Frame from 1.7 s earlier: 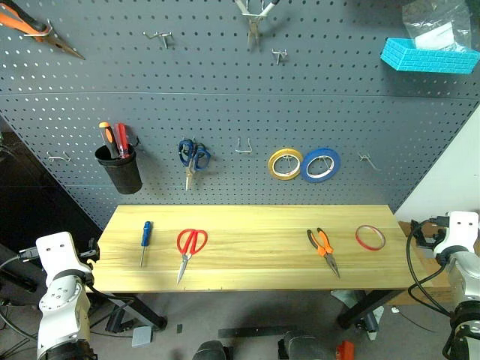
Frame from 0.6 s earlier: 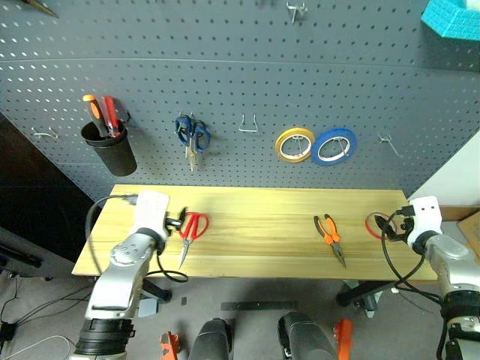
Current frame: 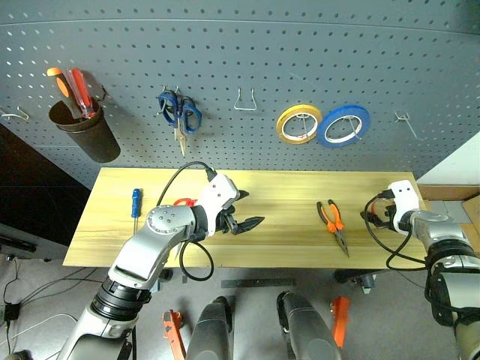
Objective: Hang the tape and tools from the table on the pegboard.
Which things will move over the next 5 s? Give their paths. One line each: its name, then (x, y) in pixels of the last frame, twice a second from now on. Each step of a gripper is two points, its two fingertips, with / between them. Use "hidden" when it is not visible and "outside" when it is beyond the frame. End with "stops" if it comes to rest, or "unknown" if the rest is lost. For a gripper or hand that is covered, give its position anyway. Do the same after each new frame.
red tape roll: (386, 212) (401, 203) (415, 195) (415, 176) (405, 154) (397, 136) (396, 134) (399, 134) (397, 135) (399, 137) (403, 139)
orange and black pliers: (333, 225) (332, 224) (331, 224) (330, 222) (330, 222) (331, 223) (331, 223) (331, 223) (331, 223) (287, 167) (261, 93)
left gripper: (249, 193)/(265, 218) (263, 188)/(278, 214) (277, 182)/(291, 211) (288, 177)/(301, 208) (290, 176)/(303, 207) (282, 176)/(294, 206) (244, 181)/(254, 209) (242, 182)/(252, 209) (233, 173)/(246, 198) (184, 158)/(205, 180) (164, 149)/(189, 170)
right gripper: (361, 214)/(389, 209) (379, 208)/(398, 204) (397, 203)/(408, 200) (394, 189)/(406, 187) (381, 175)/(402, 171) (360, 172)/(387, 167) (316, 206)/(339, 202) (318, 213)/(337, 210) (323, 218)/(335, 215) (277, 167)/(295, 163) (249, 94)/(272, 89)

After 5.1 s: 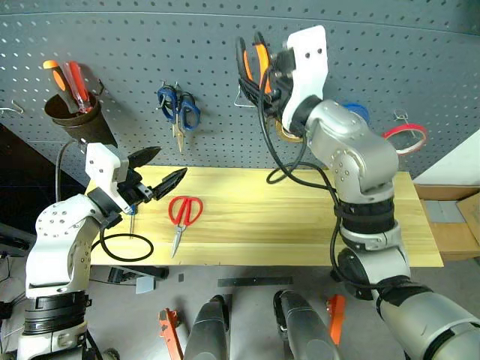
orange and black pliers: (257, 77) (254, 69) (251, 61) (250, 70) (254, 89) (257, 93) (256, 93) (254, 93) stops
red-handled scissors: (183, 221) (185, 221) (188, 221) (189, 221) (189, 221) (190, 220) (190, 220) (191, 217) (190, 213) (187, 191) (169, 141)
left gripper: (161, 148)/(187, 168) (166, 139)/(192, 160) (170, 129)/(197, 151) (172, 122)/(200, 144) (169, 127)/(198, 144) (162, 178)/(191, 184) (170, 217)/(192, 217) (184, 223)/(193, 223) (183, 220)/(192, 220) (180, 198)/(190, 201) (159, 147)/(172, 153)
right gripper: (245, 79)/(269, 74) (242, 74)/(265, 71) (240, 69)/(262, 68) (240, 80)/(260, 79) (243, 114)/(265, 105) (238, 166)/(263, 146) (234, 205)/(257, 179) (238, 217)/(257, 189) (249, 214)/(267, 183) (255, 210)/(271, 173) (255, 201)/(270, 160)

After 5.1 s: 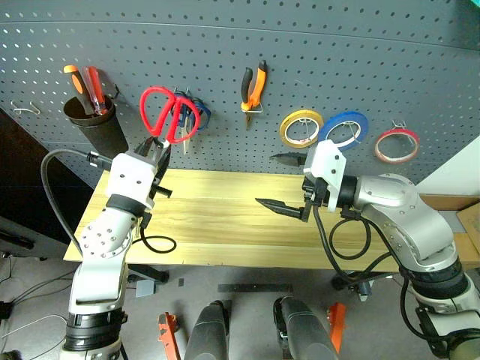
red tape roll: (397, 145) (397, 145) (397, 144) (395, 143) (402, 139) (408, 135) (403, 132) (403, 137) (402, 142) stops
orange and black pliers: (252, 93) (252, 93) (249, 93) (247, 92) (249, 84) (249, 77) (241, 76) (246, 81) (251, 85) (255, 87) (250, 88)
red-handled scissors: (164, 130) (183, 132) (181, 127) (181, 122) (179, 115) (176, 110) (169, 111) (175, 113) (181, 115) stops
blue screwdriver: hidden hidden hidden hidden hidden (132, 203) (126, 204) (90, 137) (54, 69) (42, 35) (65, 67)
left gripper: (155, 137)/(168, 143) (173, 139)/(185, 147) (162, 169)/(187, 173) (137, 200)/(175, 200) (123, 200)/(156, 200) (117, 199)/(142, 199) (120, 199)/(131, 199) (81, 125)/(96, 126) (43, 50)/(61, 53) (24, 14)/(49, 16) (21, 22)/(62, 23)
right gripper: (255, 199)/(270, 157) (253, 191)/(269, 151) (252, 184)/(273, 152) (245, 187)/(271, 165) (218, 194)/(237, 170) (201, 195)/(217, 171) (203, 193)/(217, 168) (209, 173)/(227, 144) (216, 153)/(238, 120) (218, 136)/(243, 103) (216, 132)/(242, 98)

